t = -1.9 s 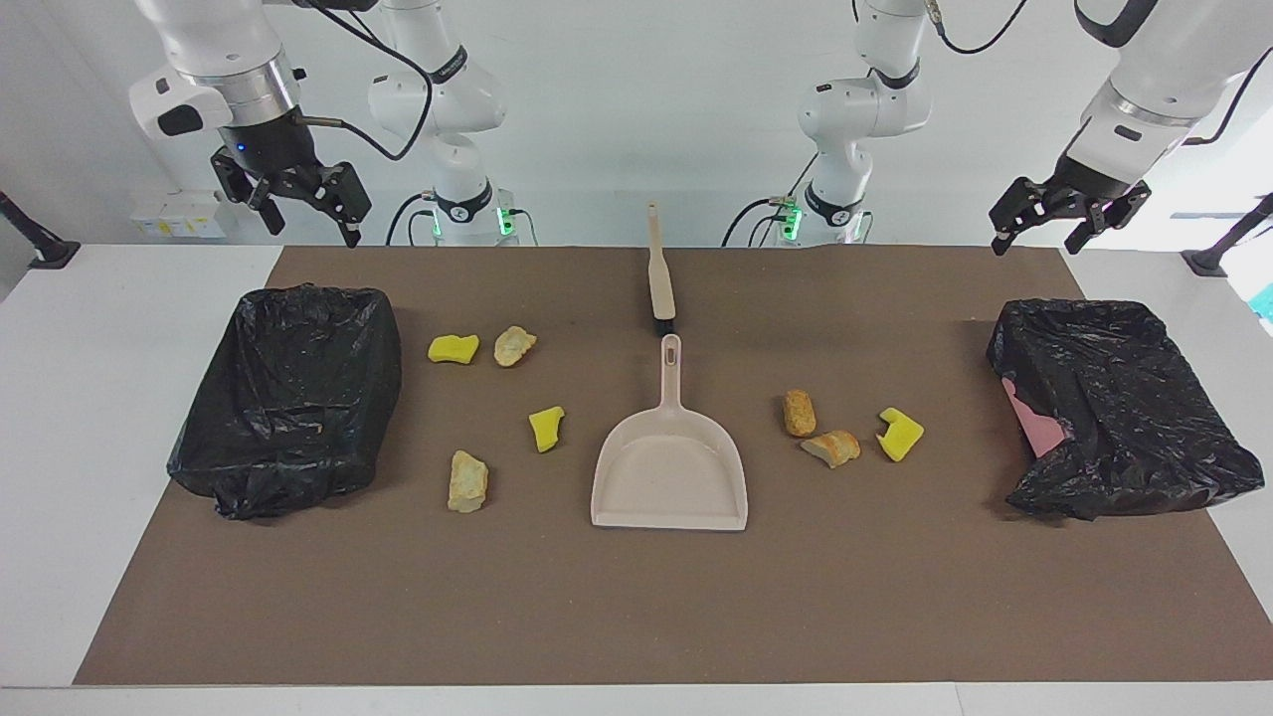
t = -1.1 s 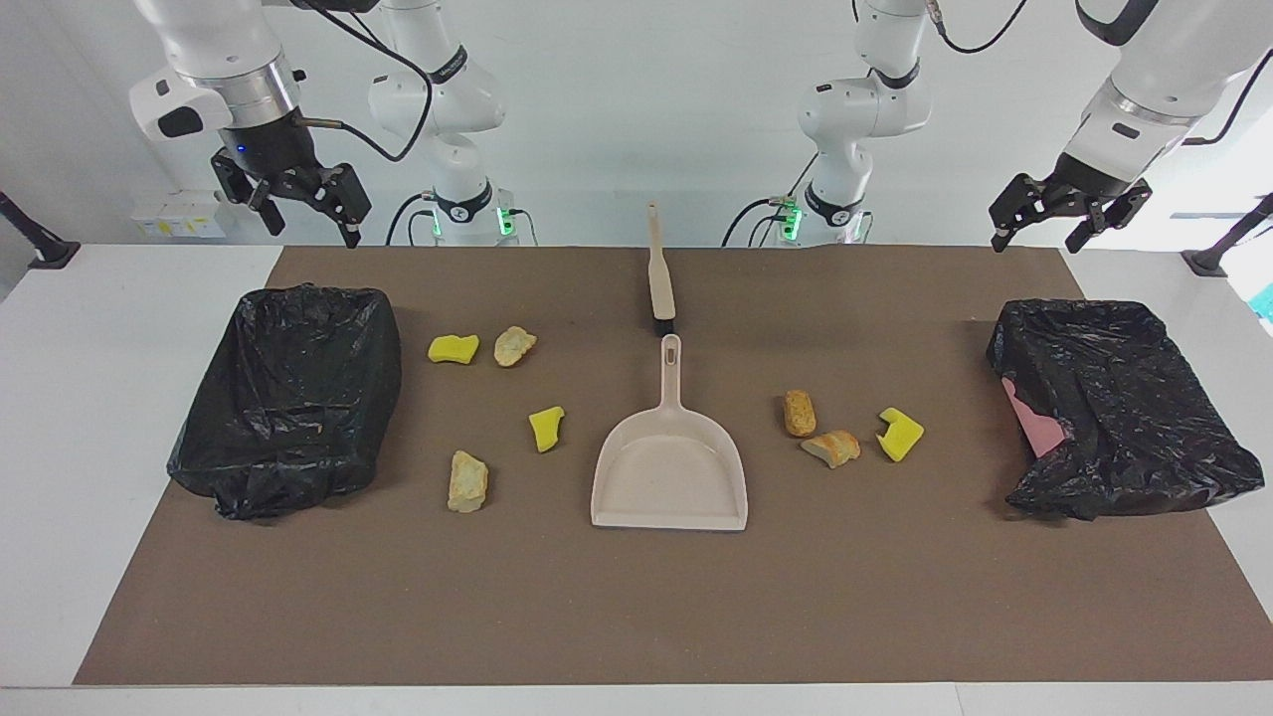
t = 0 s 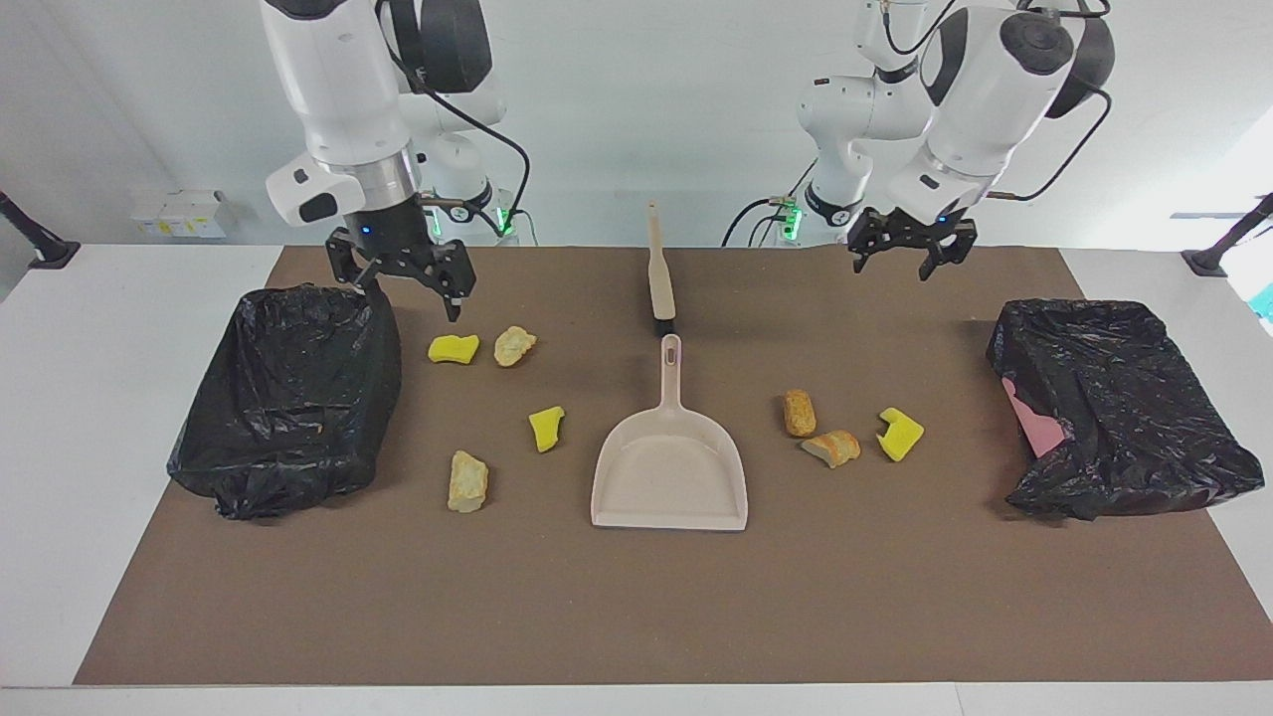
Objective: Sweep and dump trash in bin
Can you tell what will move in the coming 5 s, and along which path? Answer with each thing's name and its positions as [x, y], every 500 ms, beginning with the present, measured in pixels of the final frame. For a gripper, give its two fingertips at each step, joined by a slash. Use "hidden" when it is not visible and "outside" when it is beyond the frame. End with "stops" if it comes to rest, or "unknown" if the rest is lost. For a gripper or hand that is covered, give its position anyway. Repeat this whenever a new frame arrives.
beige dustpan: [670, 461] [670, 461] [670, 461] [670, 461] [670, 461] [666, 461] [663, 463] [658, 469] [658, 448] [657, 434] [659, 428]
beige hand brush: [660, 278] [660, 278] hidden hidden hidden hidden hidden hidden [738, 306] [836, 345] [893, 374]
robot's left gripper: [856, 269]/[916, 276] [782, 249]/[836, 257] [704, 243]/[752, 250] [649, 234]/[695, 242] [636, 241]/[679, 247] [646, 247]/[666, 250] [649, 250]/[666, 253] [659, 253]/[671, 254] [710, 268]/[723, 267] [810, 307]/[824, 305] [900, 339]/[914, 338]
robot's right gripper: [385, 311]/[456, 320] [517, 374]/[582, 382] [624, 382]/[684, 386] [649, 391]/[704, 394] [645, 379]/[698, 383] [651, 378]/[682, 381] [656, 379]/[674, 380] [620, 381]/[639, 378] [579, 392]/[593, 380] [568, 400]/[575, 384] [571, 415]/[574, 398]

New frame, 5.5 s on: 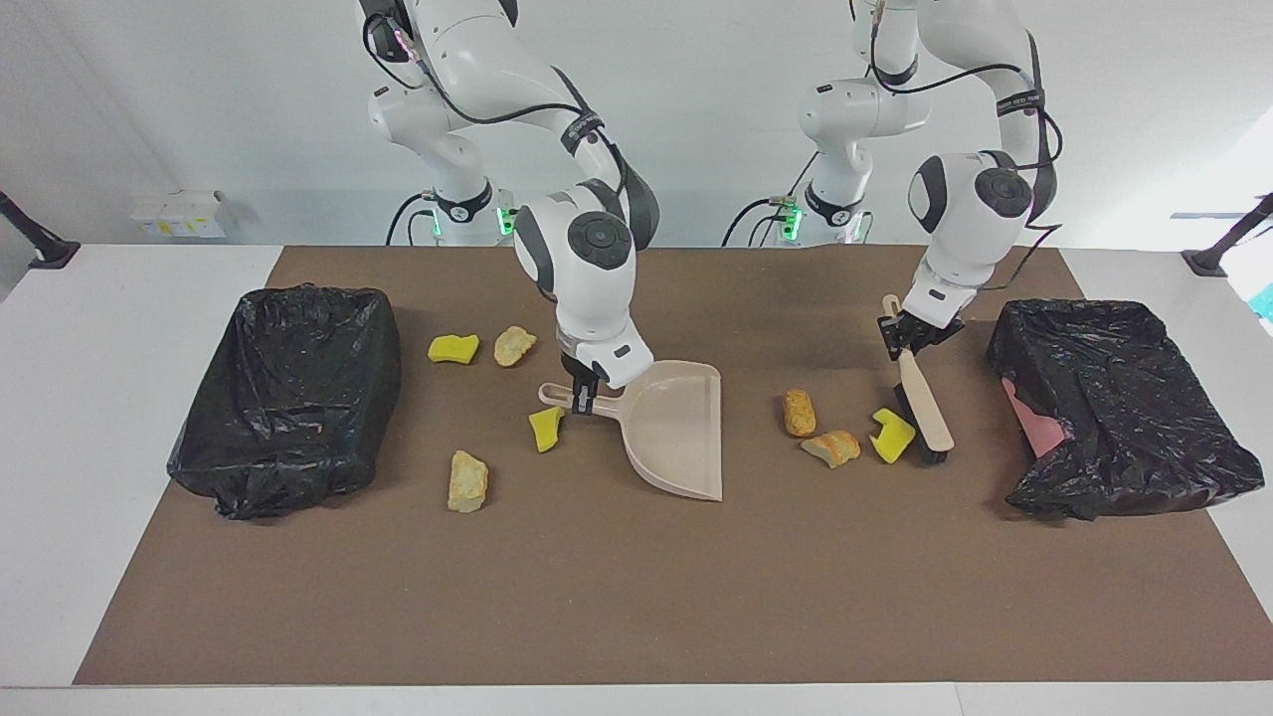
beige dustpan: [666, 424] [666, 424] [666, 424] [666, 424] [666, 424] [659, 424] [591, 422] [503, 405] [386, 368] [296, 346] [256, 337]
beige hand brush: [921, 394] [836, 408] [761, 395] [700, 387] [754, 393] [818, 382] [802, 363] [760, 340] [698, 316] [680, 310] [678, 310]
brown oval nugget: [800, 412] [794, 410] [712, 413] [640, 416] [640, 416] [633, 415] [563, 413] [473, 397] [355, 362] [265, 340] [249, 329]
orange-tan bread chunk: [831, 447] [780, 451] [716, 453] [660, 453] [666, 457] [658, 458] [587, 460] [498, 444] [382, 405] [293, 381] [263, 367]
notched yellow sponge piece: [893, 436] [818, 453] [745, 445] [680, 439] [700, 455] [693, 456] [626, 458] [541, 441] [427, 398] [336, 370] [304, 361]
robot's left gripper: [895, 358]/[908, 357] [814, 373]/[827, 373] [730, 361]/[743, 362] [682, 351]/[696, 352] [729, 355]/[742, 355] [794, 346]/[807, 344] [787, 330]/[801, 329] [737, 305]/[750, 304] [674, 281]/[687, 280] [660, 286]/[678, 285] [688, 319]/[736, 314]
robot's right gripper: [583, 414]/[585, 398] [585, 413]/[587, 397] [583, 414]/[586, 397] [582, 414]/[584, 398] [581, 414]/[584, 398] [581, 415]/[583, 398] [523, 423]/[528, 406] [401, 392]/[409, 374] [270, 355]/[279, 337] [172, 333]/[181, 317] [144, 313]/[152, 298]

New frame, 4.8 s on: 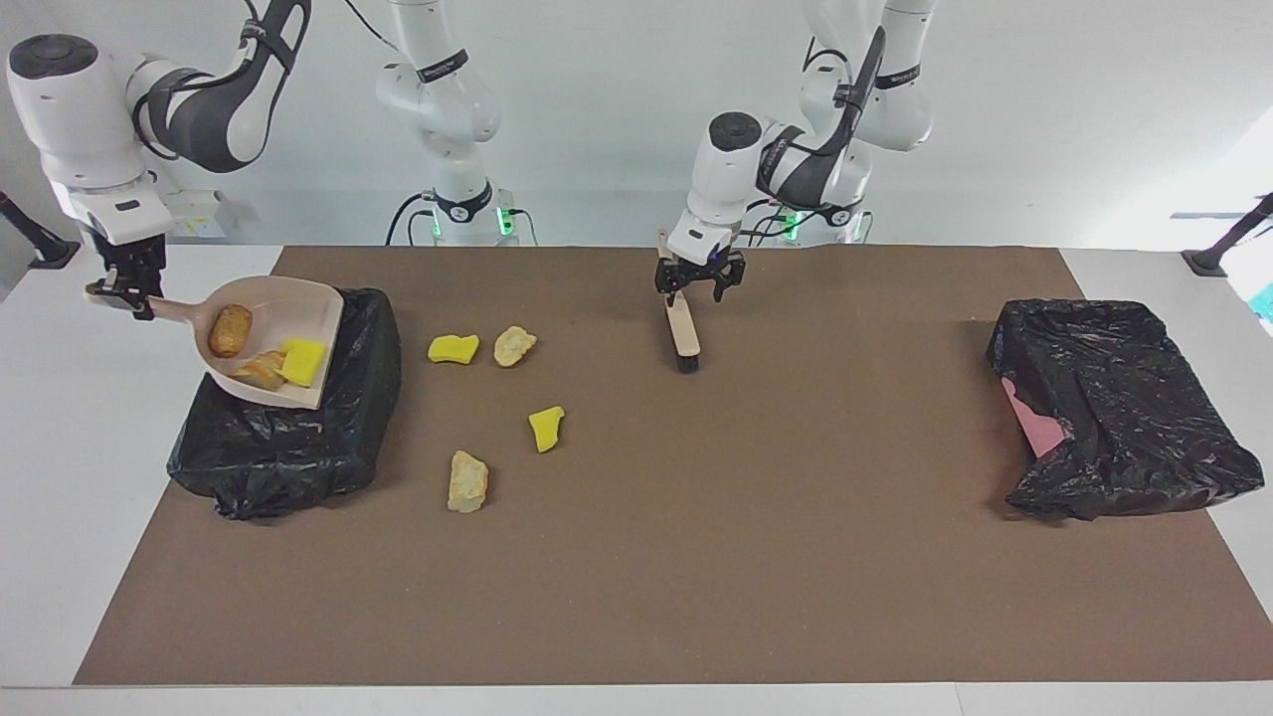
beige dustpan: [261, 338] [249, 334] [229, 330] [217, 328] [185, 303] [163, 287] [184, 292] [297, 346] [423, 413] [538, 466] [625, 486]
brown oval nugget: [231, 330] [280, 326] [335, 342] [334, 340] [334, 340] [334, 340] [334, 340] hidden hidden [334, 340] [334, 340]
notched yellow sponge piece: [302, 360] [308, 362] [314, 380] [320, 380] [318, 380] [317, 381] [316, 382] hidden hidden [316, 382] [316, 382]
robot's left gripper: [671, 306]/[712, 301] [738, 340]/[788, 337] [837, 342]/[894, 343] [926, 316]/[989, 322] [952, 297]/[1020, 302] [942, 283]/[1012, 290] [949, 257]/[1019, 264] stops
robot's right gripper: [146, 317]/[155, 303] [139, 311]/[144, 297] [119, 308]/[122, 293] [120, 307]/[118, 290] [86, 267]/[84, 248] [60, 245]/[58, 227] [80, 249]/[80, 231] [174, 290]/[184, 274] [321, 330]/[338, 317] [486, 366]/[507, 359] [595, 387]/[616, 384]

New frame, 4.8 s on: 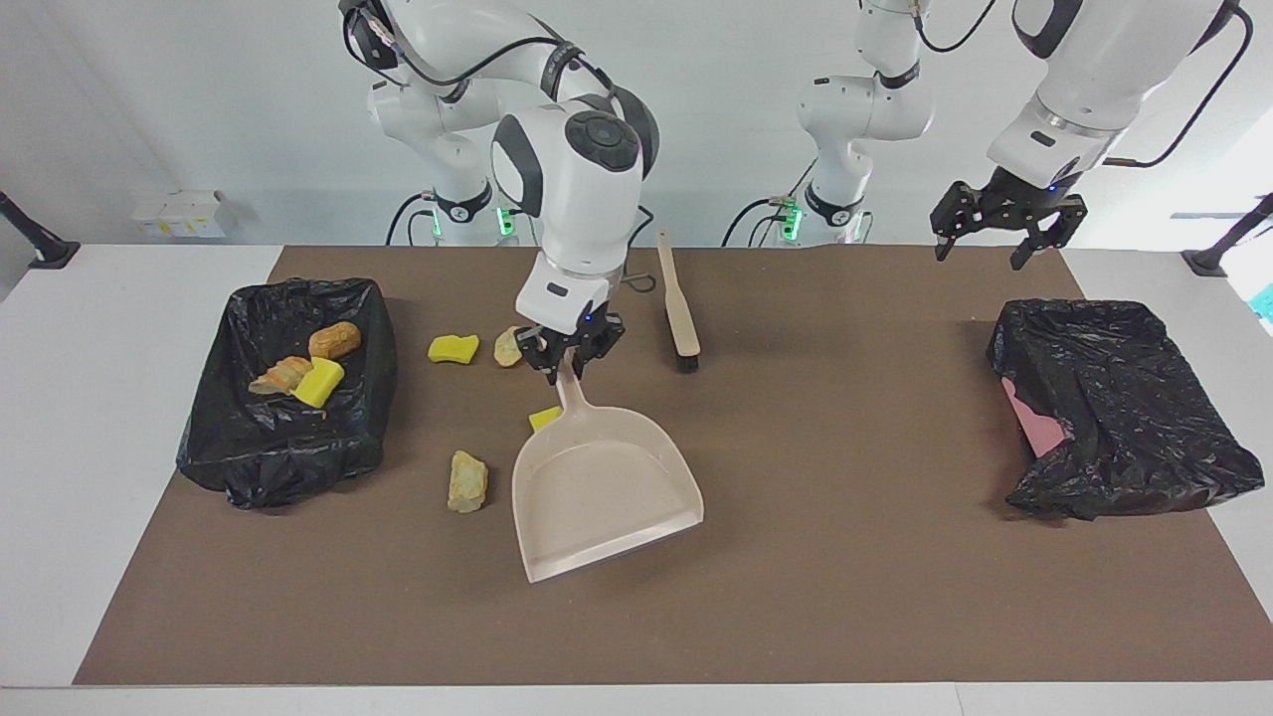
beige dustpan: [599, 483] [672, 491] [700, 495] [712, 497] [708, 501] [708, 501] [708, 501] [708, 501] [708, 501] [708, 502] [714, 510]
robot's left gripper: [944, 257]/[1014, 264] [943, 257]/[1013, 265] [943, 257]/[1013, 264] [940, 259]/[1010, 266] [938, 261]/[1007, 268] [926, 283]/[995, 291] [850, 341]/[916, 350] [749, 380]/[811, 385] [686, 402]/[744, 404] [664, 410]/[698, 409] [688, 417]/[707, 416]
robot's right gripper: [556, 381]/[577, 377] [636, 394]/[656, 391] [665, 403]/[683, 400] [683, 407]/[702, 405] [675, 413]/[703, 411] [669, 378]/[715, 374] [664, 282]/[703, 277] [645, 266]/[681, 261] [651, 263]/[685, 257] [653, 260]/[681, 254] [660, 260]/[672, 258]

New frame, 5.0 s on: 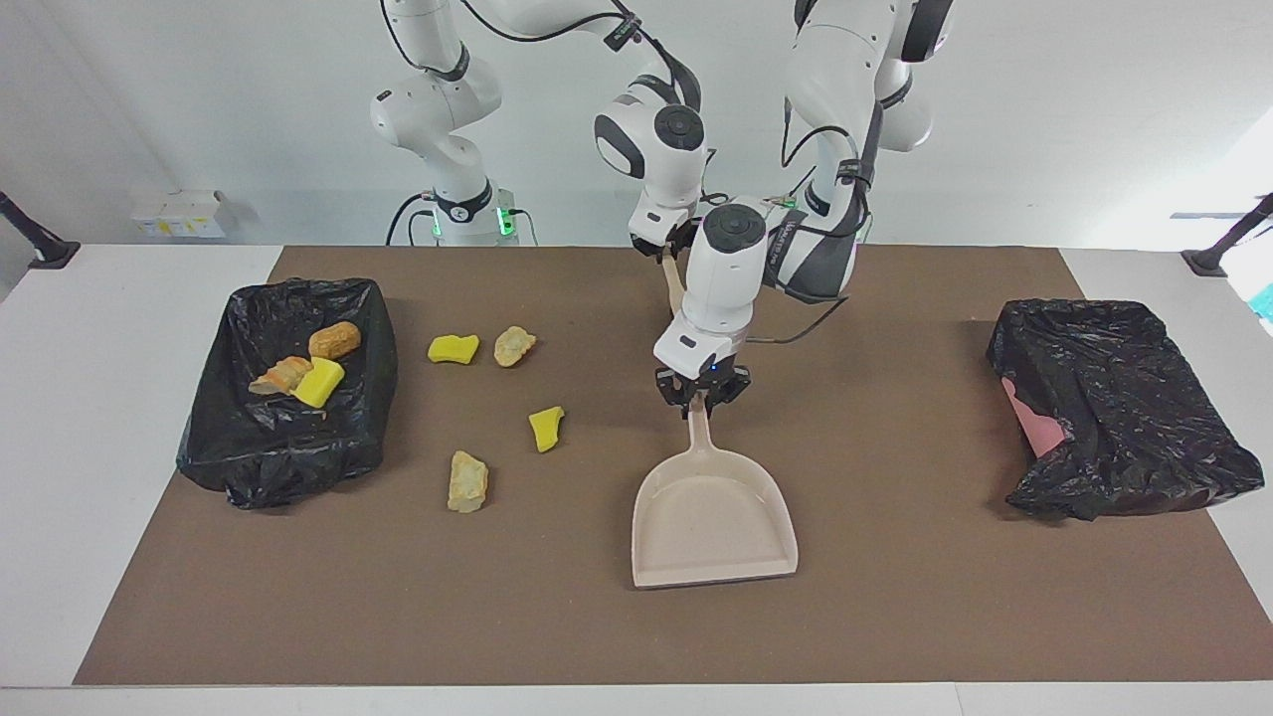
beige dustpan: [712, 511] [743, 491] [759, 458] [753, 429] [735, 411] [706, 404] [679, 394] [666, 386] [666, 389] [672, 404] [674, 411]
beige hand brush: [678, 310] [653, 306] [587, 303] [487, 301] [436, 290] [451, 303] [494, 344] [549, 374] [597, 374] [579, 390] [502, 433]
oblong yellow sponge piece: [454, 348] [454, 348] [454, 348] [454, 348] [454, 348] [463, 350] [506, 376] [564, 400] [623, 404] [640, 416] [650, 425]
small pale beige chunk: [515, 346] [515, 346] [515, 346] [515, 346] [515, 346] [515, 346] [531, 351] [586, 370] [635, 372] [646, 381] [648, 386]
wedge-shaped yellow sponge piece: [545, 428] [545, 428] [545, 428] [545, 428] [545, 428] [545, 428] [545, 428] [562, 436] [591, 446] [601, 450] [605, 452]
robot's left gripper: [685, 416]/[704, 416] [744, 403]/[765, 404] [791, 362]/[809, 370] [825, 357]/[840, 370] [825, 374]/[832, 390] [794, 377]/[798, 393] [760, 367]/[763, 382] [747, 358]/[750, 372] [747, 363]/[750, 378] [756, 374]/[762, 389] [754, 370]/[762, 384]
robot's right gripper: [660, 260]/[672, 258] [655, 257]/[668, 255] [583, 246]/[597, 246] [500, 244]/[515, 248] [460, 238]/[473, 245] [475, 250]/[487, 255] [518, 288]/[531, 293] [572, 327]/[585, 332] [628, 304]/[642, 307] [591, 314]/[606, 316] [496, 366]/[512, 367]

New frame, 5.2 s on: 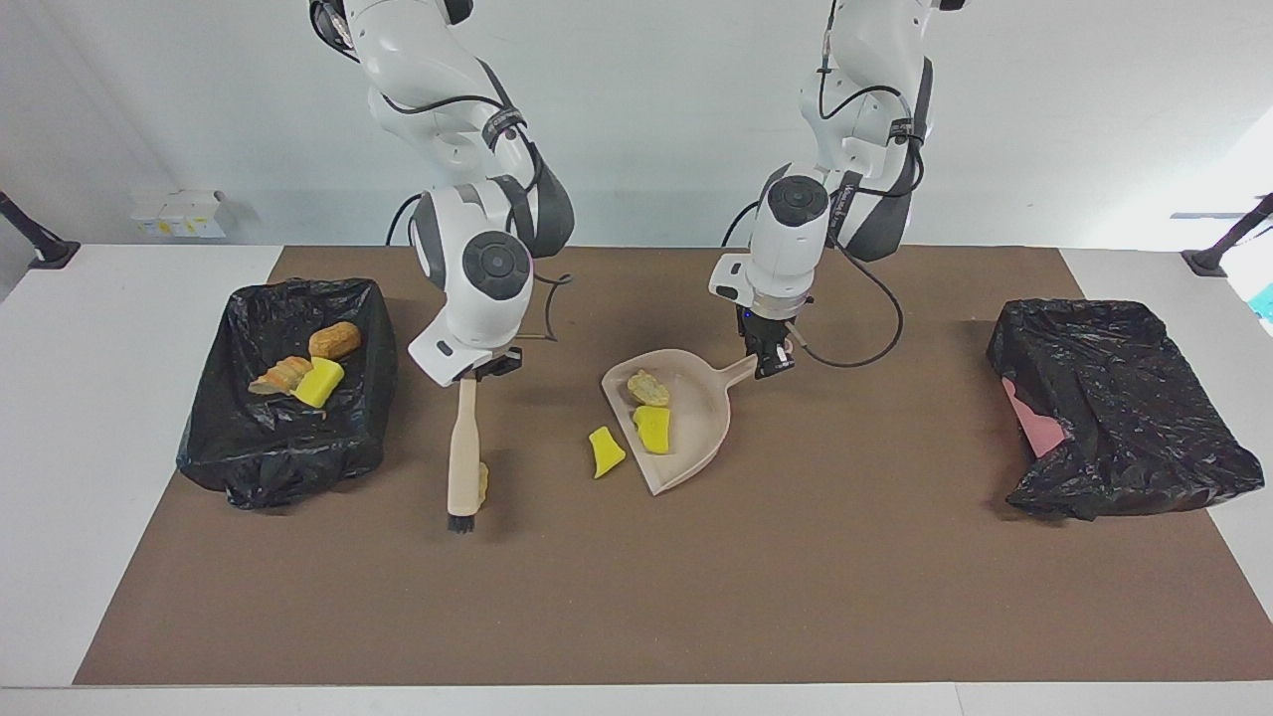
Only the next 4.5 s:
beige dustpan: [674, 412] [666, 402] [666, 402] [666, 406] [672, 412] [691, 418] [725, 420] [807, 399] [893, 376] [991, 364]
beige hand brush: [463, 453] [430, 479] [500, 468] [606, 423] [620, 410] [619, 394] [622, 363] [652, 321] [661, 297] [658, 296]
oblong yellow sponge piece: [652, 428] [646, 420] [646, 420] [674, 418] [689, 417] [709, 424] [744, 430] [829, 409] [916, 384] [1018, 367]
small pale beige chunk: [646, 388] [639, 380] [639, 380] [640, 384] [651, 386] [670, 390] [703, 391] [792, 368] [882, 342] [976, 327]
wedge-shaped yellow sponge piece: [605, 452] [605, 452] [605, 452] [655, 452] [674, 449] [693, 458] [726, 463] [816, 445] [909, 421] [1013, 405]
large pale beige chunk: [467, 481] [467, 481] [522, 462] [628, 417] [644, 411] [662, 418] [696, 419] [785, 394] [875, 369] [971, 356]
robot's left gripper: [751, 363]/[760, 377] [740, 347]/[750, 360] [741, 349]/[750, 362] [743, 360]/[752, 374] [747, 371]/[756, 385] [772, 382]/[780, 396] [811, 392]/[819, 408] [894, 382]/[902, 398] [966, 358]/[977, 375] [1073, 334]/[1087, 350]
robot's right gripper: [458, 376]/[475, 377] [420, 401]/[437, 402] [479, 393]/[494, 391] [573, 357]/[587, 353] [583, 341]/[597, 336] [593, 324]/[608, 322] [617, 288]/[632, 289] [653, 253]/[667, 254] [651, 240]/[664, 241] [651, 241]/[664, 241]

